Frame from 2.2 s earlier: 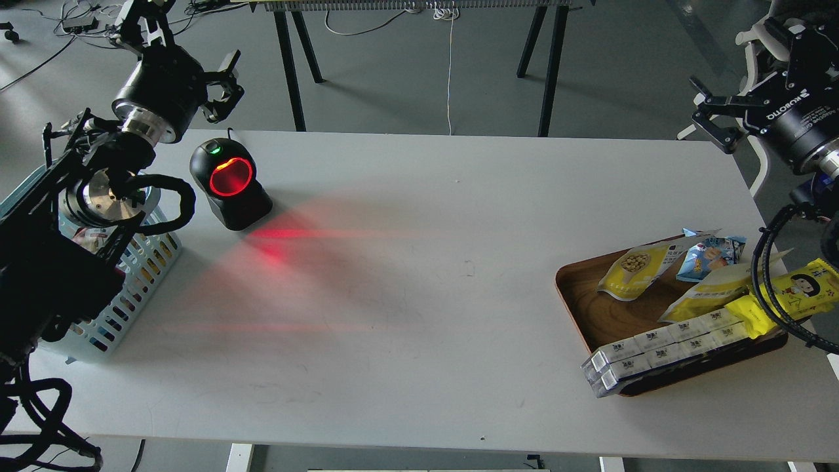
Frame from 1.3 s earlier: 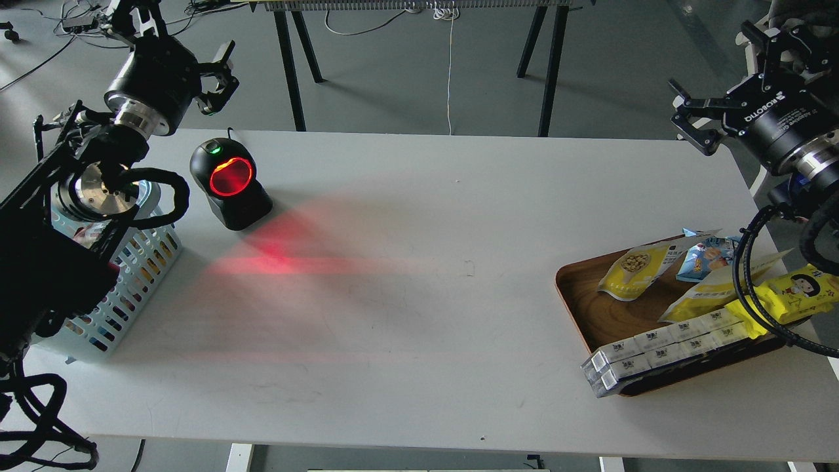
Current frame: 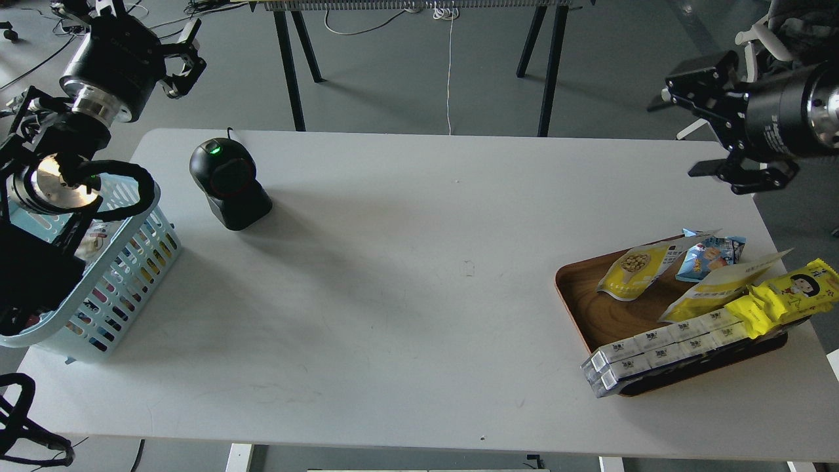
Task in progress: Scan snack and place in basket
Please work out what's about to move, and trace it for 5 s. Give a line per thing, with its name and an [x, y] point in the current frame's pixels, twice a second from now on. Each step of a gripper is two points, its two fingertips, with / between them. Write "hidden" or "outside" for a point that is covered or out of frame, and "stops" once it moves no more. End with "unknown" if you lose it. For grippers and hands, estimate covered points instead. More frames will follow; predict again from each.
yellow and white snack pouch: [645, 266] [645, 266] [645, 266] [645, 266] [633, 248] [600, 193] [547, 145] [486, 173] [431, 203] stops
robot's right gripper: [647, 104]/[682, 163] [681, 165]/[715, 224] [670, 216]/[684, 251] [667, 246]/[667, 246] [662, 227]/[662, 227] [632, 155]/[632, 155] [567, 91]/[567, 91] [484, 135]/[484, 135] [447, 169]/[447, 169] [443, 159]/[443, 159] [436, 166]/[436, 166]

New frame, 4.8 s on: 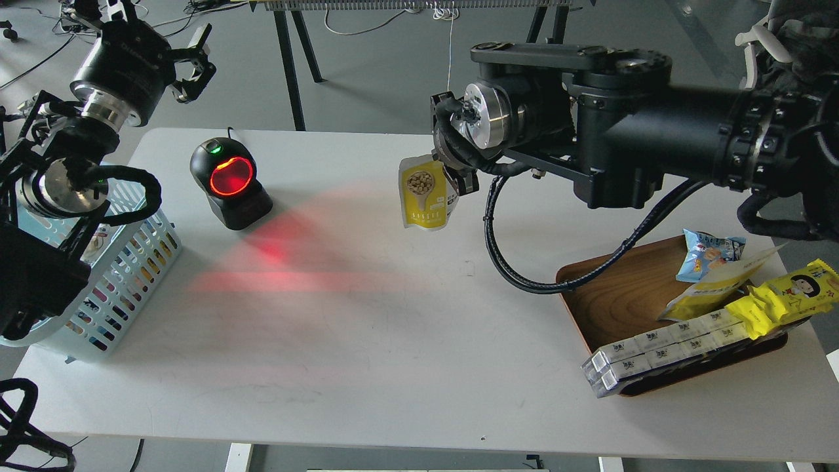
yellow and white snack pouch: [430, 190] [418, 221] [417, 227] stops
robot's left gripper: outside/[216, 38] outside/[221, 40] outside/[223, 41] outside/[208, 45] outside outside [318, 65]/[261, 30] [450, 177]/[403, 129] [460, 210]/[416, 173] [448, 221]/[409, 194] [424, 210]/[418, 207]
robot's right gripper: [442, 156]/[442, 156] [431, 188]/[431, 188] [415, 160]/[436, 218] [366, 132]/[393, 194] outside/[480, 68] [678, 32]/[628, 90] [740, 45]/[681, 96] [740, 53]/[682, 103] [733, 53]/[676, 103] [731, 56]/[674, 105] [726, 56]/[670, 105]

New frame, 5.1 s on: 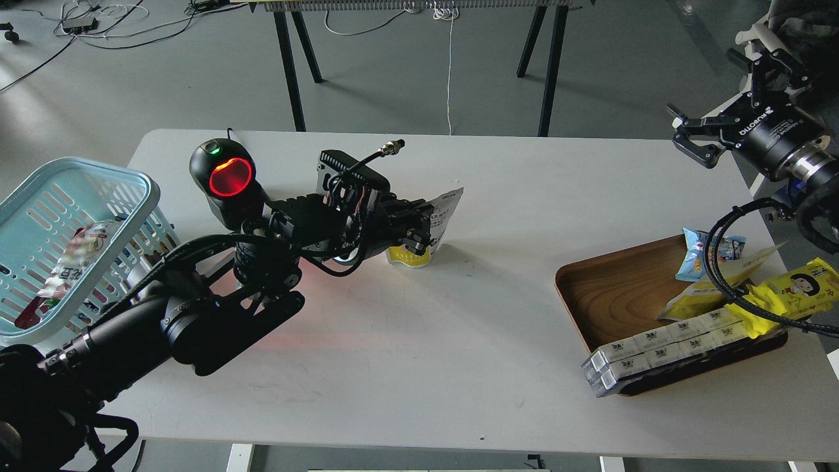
yellow and white snack pouch: [419, 231] [425, 207] [408, 130] [349, 164] [339, 194] [345, 191] [340, 191] [317, 202] [306, 200] [313, 178] [320, 183]
robot's left gripper: [421, 209]/[420, 208] [421, 192]/[421, 192] [385, 90]/[385, 90] [327, 136]/[327, 136] [323, 166]/[323, 165] [328, 157]/[328, 156] [336, 168]/[336, 167] [310, 177]/[310, 177] [290, 159]/[290, 159] [302, 142]/[302, 141] [319, 144]/[318, 143]

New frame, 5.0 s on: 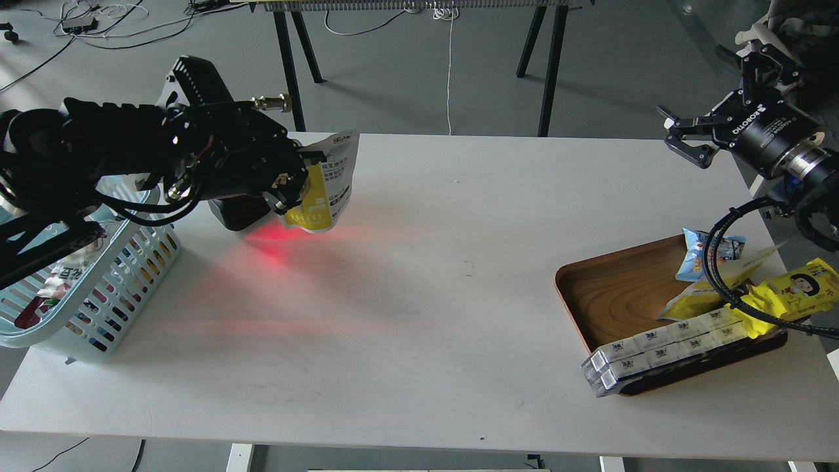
yellow and white snack pouch: [320, 184] [279, 210] [184, 77] hidden hidden [10, 226] [28, 247] [37, 260] stops
robot's left gripper: [317, 145]/[316, 144] [272, 176]/[271, 175] [161, 39]/[160, 38] outside outside outside [7, 217]/outside [22, 195]/outside [64, 7]/outside outside outside
robot's right gripper: [714, 52]/[660, 105] [713, 59]/[660, 111] [706, 60]/[653, 112] [706, 57]/[653, 109] [706, 60]/[653, 111] [698, 68]/[647, 120] [696, 71]/[645, 122] [695, 64]/[644, 116] [686, 45]/[634, 100] [685, 20]/[631, 79] [708, 42]/[654, 99]

